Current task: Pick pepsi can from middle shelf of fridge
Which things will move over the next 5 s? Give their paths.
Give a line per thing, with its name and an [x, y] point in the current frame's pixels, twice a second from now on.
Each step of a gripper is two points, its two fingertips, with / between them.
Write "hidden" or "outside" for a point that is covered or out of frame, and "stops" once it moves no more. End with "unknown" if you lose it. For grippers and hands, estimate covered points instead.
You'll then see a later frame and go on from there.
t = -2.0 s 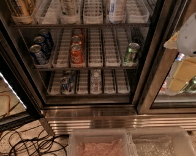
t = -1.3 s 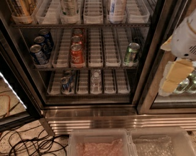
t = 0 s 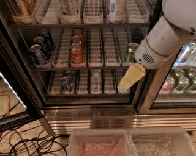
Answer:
robot gripper: [121, 91]/[139, 56] [112, 95]/[131, 61] [88, 102]/[111, 66] [74, 106]/[98, 69] [71, 107]/[95, 70] [62, 102]/[85, 70] [57, 93]/[80, 65] [55, 92]/[79, 64] [48, 87]/[73, 61] [42, 83]/[67, 59] [40, 82]/[64, 58]

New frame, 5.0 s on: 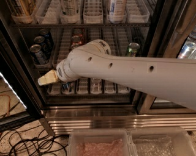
robot gripper: [40, 82]/[64, 58] [33, 79]/[57, 56] [30, 76]/[53, 54] [29, 72]/[51, 51] [30, 68]/[52, 49] [32, 64]/[52, 47] [31, 60]/[51, 46] [29, 59]/[50, 46] [28, 58]/[50, 46] [28, 57]/[50, 46] [29, 56]/[49, 47]

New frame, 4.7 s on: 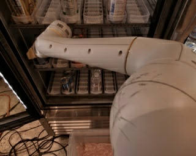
blue pepsi can: [39, 55] [39, 55] [39, 55] [39, 55] [40, 55] [42, 56] [42, 56] [42, 55] [43, 54] [45, 54] [47, 54]
robot gripper: [28, 56]/[50, 46] [29, 55]/[48, 47] [30, 55]/[47, 48] [31, 54]/[46, 49] [32, 55]/[47, 50] [35, 57]/[50, 53] [35, 57]/[51, 53] [34, 56]/[50, 52] [36, 54]/[51, 51] [38, 53]/[53, 50] [39, 53]/[55, 50]

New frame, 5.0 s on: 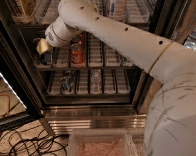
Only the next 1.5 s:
blue pepsi can: [47, 54] [51, 70] [55, 83] [60, 94]
robot gripper: [39, 53]/[55, 50] [43, 67]/[60, 65] [47, 79]/[65, 78] [52, 89]/[70, 90]

